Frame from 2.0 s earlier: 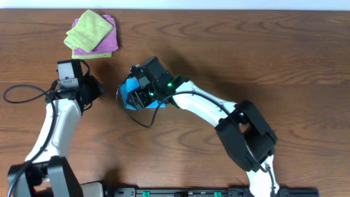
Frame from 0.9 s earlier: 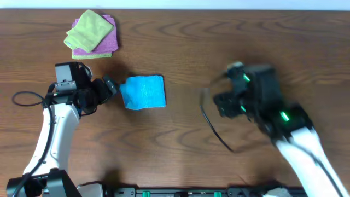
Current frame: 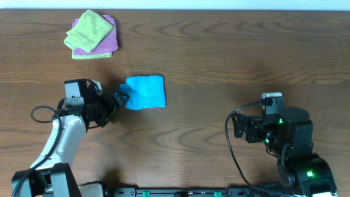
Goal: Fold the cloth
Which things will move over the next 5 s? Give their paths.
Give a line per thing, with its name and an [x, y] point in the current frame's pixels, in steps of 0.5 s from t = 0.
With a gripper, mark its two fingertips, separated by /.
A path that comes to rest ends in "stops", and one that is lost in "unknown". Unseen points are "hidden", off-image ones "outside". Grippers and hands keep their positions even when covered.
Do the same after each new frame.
blue cloth: [144, 92] [144, 92] [144, 92] [146, 91] [148, 90] [139, 45] [108, 12] [105, 8] [101, 13] [98, 20] [96, 25]
robot's left gripper: [114, 110]/[128, 96] [116, 112]/[128, 97] [120, 109]/[131, 95] [132, 101]/[143, 88] [140, 92]/[140, 92] [135, 41]/[135, 41] [101, 10]/[101, 9] [101, 1]/[101, 1] [94, 12]/[95, 12] [90, 24]/[91, 23] [85, 31]/[85, 30]

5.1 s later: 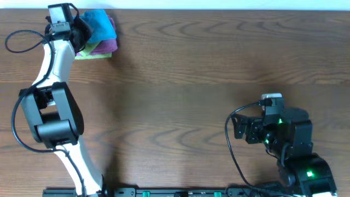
robot's left gripper: [84, 32]/[85, 30] [72, 38]/[80, 31] [66, 42]/[80, 29] [47, 44]/[66, 28] [42, 43]/[64, 29] [62, 60]/[85, 47] [80, 71]/[103, 58] [98, 58]/[123, 52] [90, 86]/[117, 81] [86, 118]/[114, 116] [85, 134]/[113, 133]

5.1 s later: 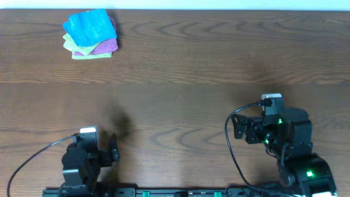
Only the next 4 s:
robot's right gripper: [232, 115]/[260, 113] [232, 115]/[260, 113] [232, 115]/[260, 113] [232, 115]/[260, 113] [235, 121]/[263, 120] [239, 131]/[266, 130] [241, 134]/[268, 133] stops

